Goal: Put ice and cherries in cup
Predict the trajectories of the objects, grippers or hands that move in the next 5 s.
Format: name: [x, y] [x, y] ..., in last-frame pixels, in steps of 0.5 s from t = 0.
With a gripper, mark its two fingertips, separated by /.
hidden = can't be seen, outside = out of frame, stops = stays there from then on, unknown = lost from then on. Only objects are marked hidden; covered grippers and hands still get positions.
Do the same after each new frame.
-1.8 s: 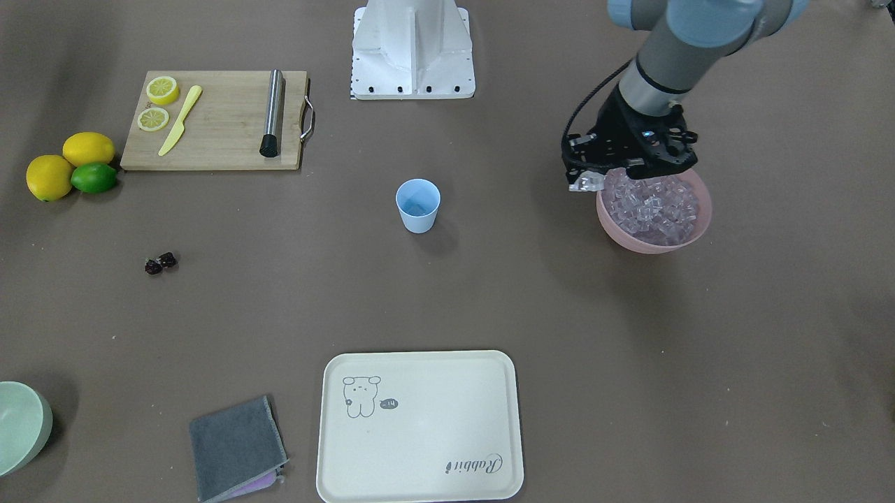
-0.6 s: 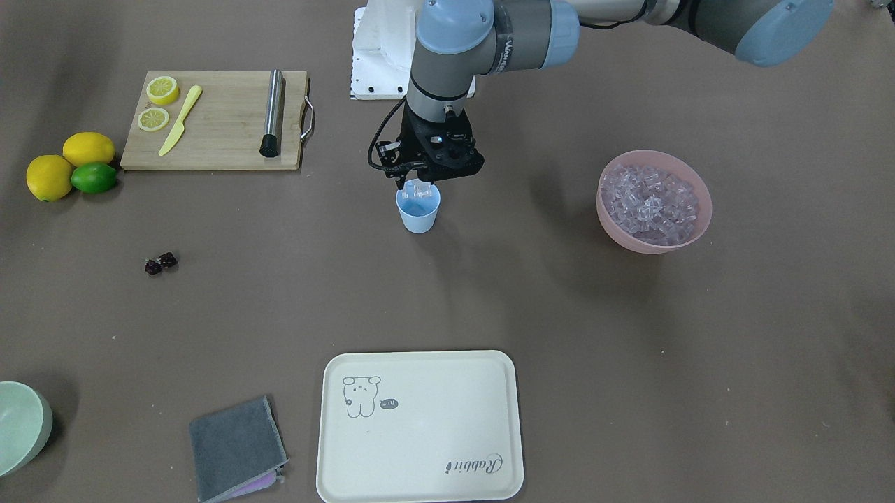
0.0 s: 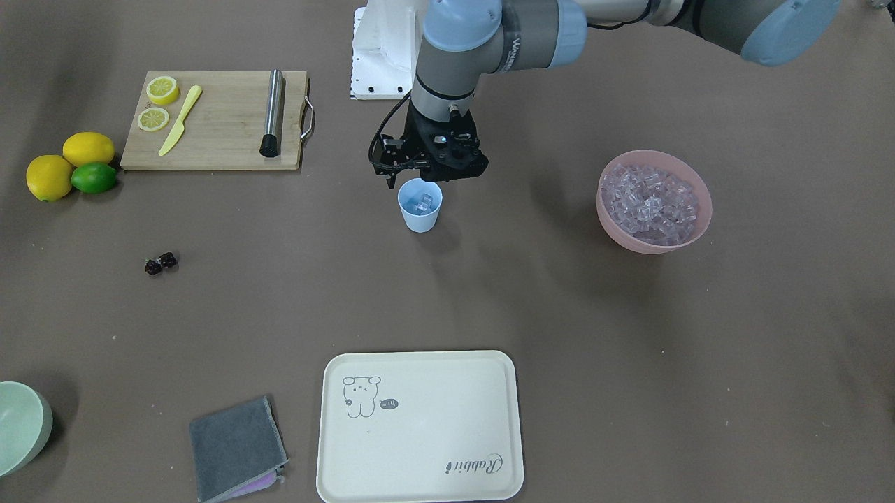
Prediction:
pair of dark cherries: [161, 263] [161, 263] [161, 263] [161, 263] [161, 263] [161, 263] [161, 263] [165, 260] [185, 250] [206, 240] [302, 203]
robot's left gripper: [466, 172]/[415, 176] [534, 133]/[481, 135] [544, 131]/[493, 135] [544, 134]/[492, 138] [543, 136]/[492, 140] [547, 135]/[495, 142] [546, 133]/[493, 141] [547, 133]/[494, 142] [550, 133]/[498, 143] [567, 129]/[513, 139] [626, 141]/[568, 151]
robot's right gripper: outside [2, 175]/outside [158, 222]/[103, 233] [176, 228]/[135, 235] [170, 234]/[133, 228] [158, 256]/[132, 241] [159, 269]/[140, 255] [155, 260]/[141, 250] [151, 250]/[150, 250] [187, 233]/[187, 233] [287, 201]/[287, 201]

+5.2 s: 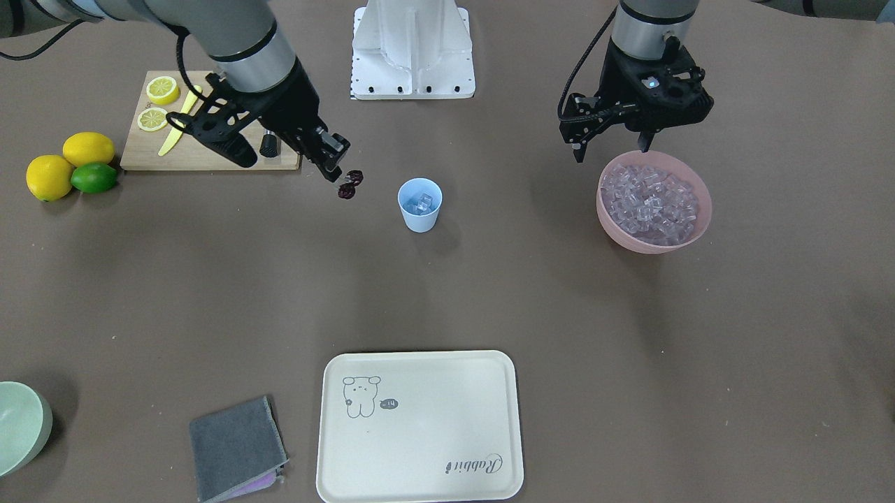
pair of dark cherries: [350, 184] [395, 165] [408, 177] [415, 191] [420, 201] stops
robot's left gripper: [638, 149]/[579, 158] [661, 152]/[601, 157] [664, 149]/[605, 154] [664, 149]/[605, 153] [664, 148]/[605, 153] [667, 153]/[608, 158] [780, 167]/[713, 168] outside outside stops
robot's right gripper: [334, 180]/[333, 180] [386, 158]/[385, 158] [405, 171]/[405, 171] [408, 191]/[407, 191] [415, 203]/[400, 197] [384, 197]/[356, 186] [175, 214]/[119, 206] outside outside outside outside

